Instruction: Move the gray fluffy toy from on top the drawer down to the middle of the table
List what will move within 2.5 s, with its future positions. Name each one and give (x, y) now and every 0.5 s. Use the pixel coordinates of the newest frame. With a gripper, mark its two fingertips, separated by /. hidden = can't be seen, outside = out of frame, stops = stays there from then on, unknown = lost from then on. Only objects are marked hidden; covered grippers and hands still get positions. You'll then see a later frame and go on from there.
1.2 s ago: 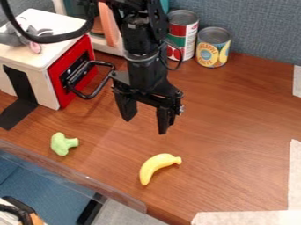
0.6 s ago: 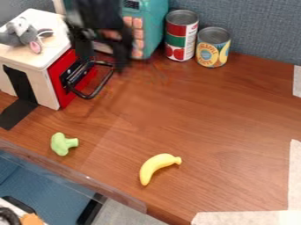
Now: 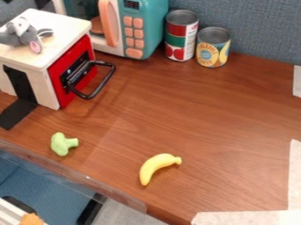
gray plush mouse: (24, 34) (23, 35) (21, 38) (64, 31) (122, 65) (146, 109)
black robot gripper: (7, 4)/(40, 9) (0, 20)/(22, 28) (1, 36)/(25, 45) (44, 33)/(69, 43) (100, 64)/(124, 77) (122, 110)/(152, 123)

